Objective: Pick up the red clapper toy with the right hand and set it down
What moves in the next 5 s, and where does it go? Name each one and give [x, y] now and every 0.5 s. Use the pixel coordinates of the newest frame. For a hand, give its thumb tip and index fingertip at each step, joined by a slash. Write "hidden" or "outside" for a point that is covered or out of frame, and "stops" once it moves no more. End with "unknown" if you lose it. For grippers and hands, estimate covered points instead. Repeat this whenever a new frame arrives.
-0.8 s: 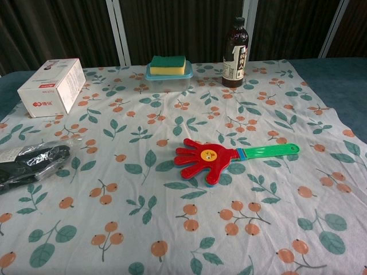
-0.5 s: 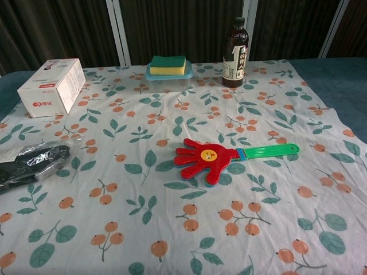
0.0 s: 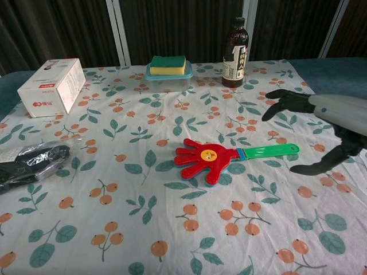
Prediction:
red hand-shaped clapper toy with green handle: [231, 158] [231, 158] [231, 158] [231, 158] [231, 157] [229, 155] [221, 148] [231, 75] [218, 78] [232, 64] [288, 0]
right robot hand: [291, 169]/[263, 120] [274, 163]/[257, 132] [261, 158]/[253, 142] [258, 159]/[251, 145] [256, 160]/[251, 147] [253, 157]/[250, 145] [247, 150]/[244, 138] [254, 96]/[254, 100] [249, 99]/[248, 95] [260, 88]/[259, 85] [299, 34]/[291, 50]

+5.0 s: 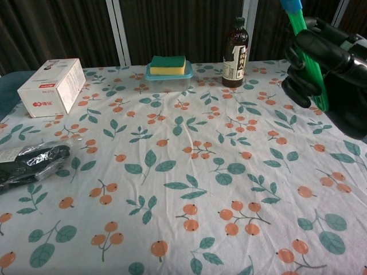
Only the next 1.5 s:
red hand-shaped clapper toy with green handle: [288, 0] [221, 126] [219, 163] [223, 170]
right robot hand: [299, 34]/[291, 50] [248, 134]/[244, 124] [247, 164]/[243, 151] [341, 163]/[311, 101]

